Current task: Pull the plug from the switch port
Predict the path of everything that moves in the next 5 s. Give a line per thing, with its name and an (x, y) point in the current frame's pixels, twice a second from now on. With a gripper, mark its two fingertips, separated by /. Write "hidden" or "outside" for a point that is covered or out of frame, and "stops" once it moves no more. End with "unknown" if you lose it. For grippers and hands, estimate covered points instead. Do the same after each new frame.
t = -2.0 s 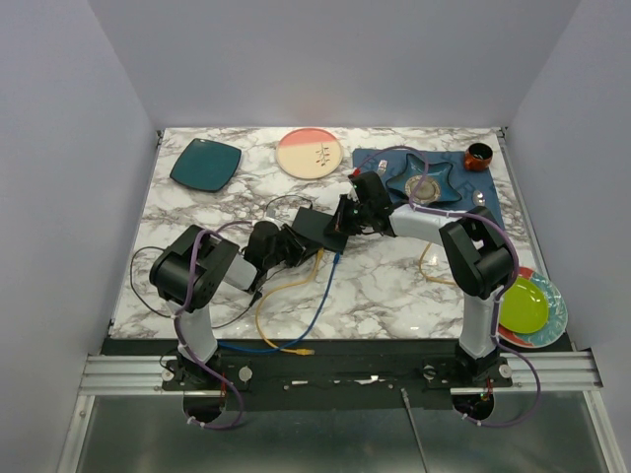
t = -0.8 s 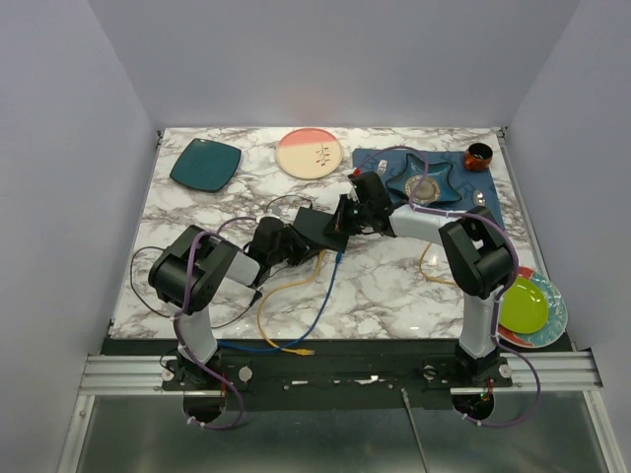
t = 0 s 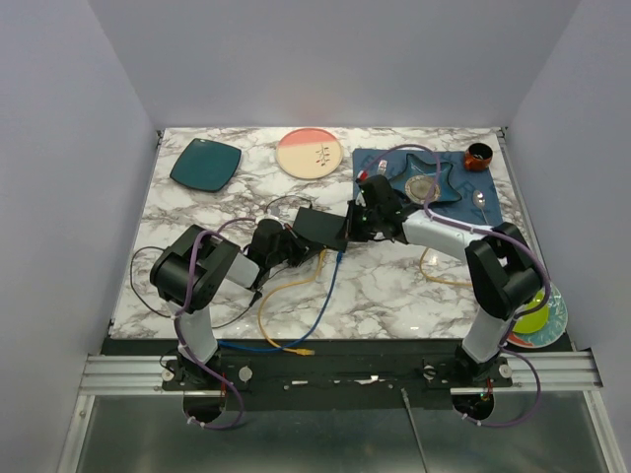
yellow ethernet cable: (280, 303) (280, 303) (279, 305) (278, 297) (277, 295) (291, 286) (314, 270) (338, 263) (383, 258) (427, 253) (476, 226)
robot's left gripper: (322, 246)/(322, 246) (322, 247)/(322, 247) (318, 255)/(318, 255) (314, 241)/(314, 241) (311, 228)/(311, 228) (308, 231)/(308, 231) (262, 223)/(273, 213) (258, 244)/(269, 233) (258, 251)/(269, 240) (261, 259)/(272, 248) (284, 258)/(294, 250)
robot's right gripper: (337, 239)/(337, 239) (333, 255)/(333, 255) (327, 247)/(327, 247) (322, 244)/(339, 247) (304, 255)/(316, 259) (301, 256)/(301, 256) (330, 217)/(330, 217) (385, 205)/(385, 205) (474, 206)/(475, 208) (444, 201)/(465, 221) (366, 219)/(366, 219)

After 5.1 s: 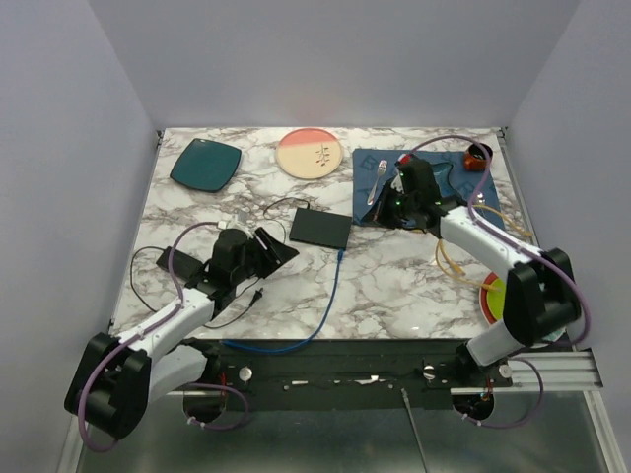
robot's left gripper: (287, 258)/(296, 251) (307, 263)/(316, 257) (319, 252)/(327, 246) (315, 225)/(322, 219) (317, 214)/(324, 208) (316, 225)/(322, 219) (314, 228)/(321, 222) (313, 230)/(320, 224) (313, 231)/(320, 224) (312, 232)/(319, 226) (312, 237)/(318, 231)
robot's right gripper: (364, 220)/(364, 220) (343, 217)/(343, 217) (341, 226)/(341, 226) (343, 228)/(343, 228) (346, 250)/(357, 257) (338, 251)/(346, 258) (335, 252)/(341, 258) (336, 249)/(340, 255) stops

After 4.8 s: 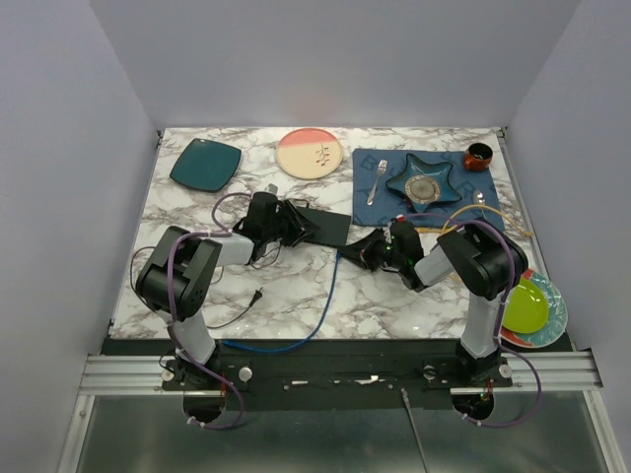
blue ethernet cable: (306, 325) (306, 325) (307, 324) (332, 313) (357, 302) (384, 282) (413, 248) (410, 266) stops
robot's left gripper: (312, 233)/(318, 227) (323, 246)/(330, 240) (327, 248)/(333, 242) (328, 244)/(334, 238) (308, 211)/(315, 205) (287, 235)/(295, 229) (285, 238)/(293, 232) (285, 250)/(293, 244) (286, 256)/(294, 250) (288, 262)/(294, 258) (291, 262)/(295, 259)
robot's right gripper: (341, 250)/(342, 252) (341, 250)/(342, 252) (341, 251)/(342, 253) (336, 260)/(337, 261) (353, 232)/(354, 232) (426, 182)/(428, 182) (500, 189)/(501, 191) (474, 192)/(491, 210) (377, 195)/(377, 195) (334, 184)/(334, 184) (335, 206)/(335, 206)

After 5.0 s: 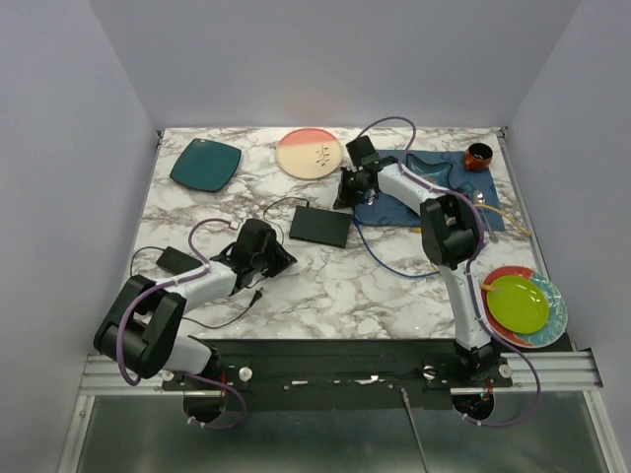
black network switch: (320, 228) (307, 254) (290, 260) (285, 259) (286, 257) (287, 257) (287, 257) (287, 256) (284, 254) (281, 258) (279, 262)
robot's left gripper: (291, 263)/(295, 260) (289, 271)/(293, 268) (268, 263)/(273, 259) (266, 234)/(271, 230) (266, 251)/(272, 247) (274, 258)/(281, 253) (276, 262)/(282, 257) (277, 264)/(283, 259) (277, 265)/(284, 260) (285, 274)/(292, 269) (287, 263)/(294, 259)
robot's right gripper: (335, 208)/(335, 208) (328, 251)/(328, 251) (312, 271)/(312, 271) (290, 280)/(290, 280) (322, 252)/(327, 250) (322, 257)/(342, 247) (320, 256)/(330, 248) (312, 259)/(323, 251) (312, 258)/(314, 256) (306, 270)/(306, 270) (305, 278)/(313, 275)

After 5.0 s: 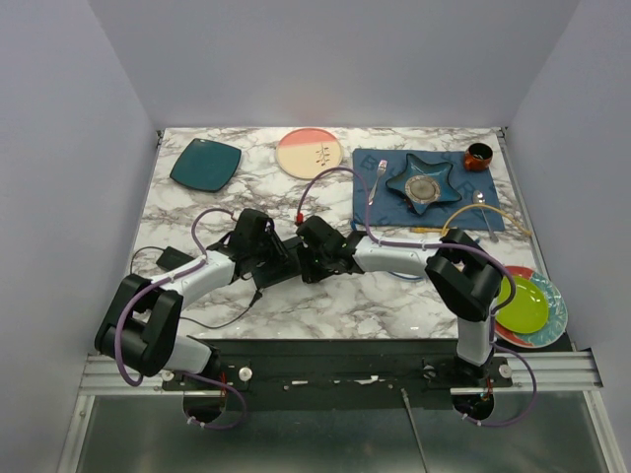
black network switch: (279, 262) (280, 260) (280, 259) (284, 257) (286, 256) (289, 255) (292, 254) (296, 250) stops
robot's left gripper: (287, 263)/(294, 259) (287, 263)/(294, 259) (286, 265)/(293, 261) (286, 265)/(293, 261) (290, 273)/(297, 269) (302, 282)/(307, 279) (308, 272)/(309, 271) (305, 271)/(307, 270) (300, 269)/(301, 268) (276, 262)/(285, 257) (242, 272)/(250, 267)
robot's right gripper: (305, 278)/(313, 275) (308, 272)/(315, 270) (307, 268)/(314, 266) (312, 264)/(316, 263) (314, 263)/(315, 263) (313, 264)/(315, 263) (313, 266)/(315, 265) (317, 275)/(319, 274) (324, 285)/(326, 284) (310, 240)/(312, 239) (248, 241)/(249, 240)

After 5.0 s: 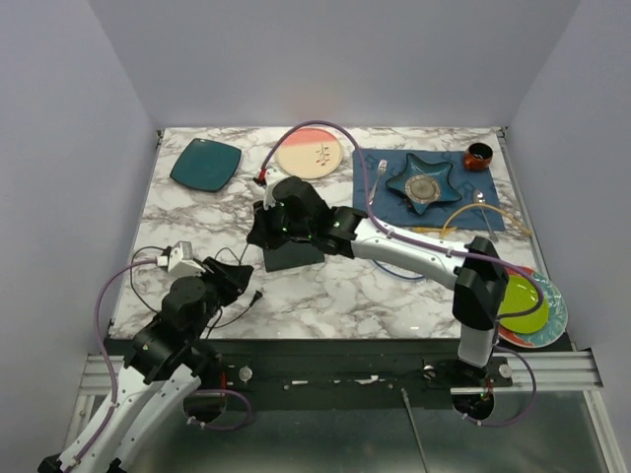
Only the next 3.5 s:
black network switch: (293, 249) (293, 249) (293, 249) (293, 249) (293, 249) (309, 248) (319, 248) (319, 248)
robot's left gripper: (242, 272)/(250, 267) (229, 270)/(236, 265) (242, 267)/(250, 261) (251, 260)/(253, 258) (260, 256)/(261, 254) (277, 248)/(278, 247) (287, 251)/(288, 250) (259, 233)/(275, 221)
robot's right gripper: (248, 241)/(249, 240) (188, 250)/(201, 239) (280, 223)/(295, 218) (333, 245)/(333, 245) (332, 245)/(332, 245) (339, 251)/(339, 251) (349, 249)/(349, 249) (361, 216)/(375, 217)

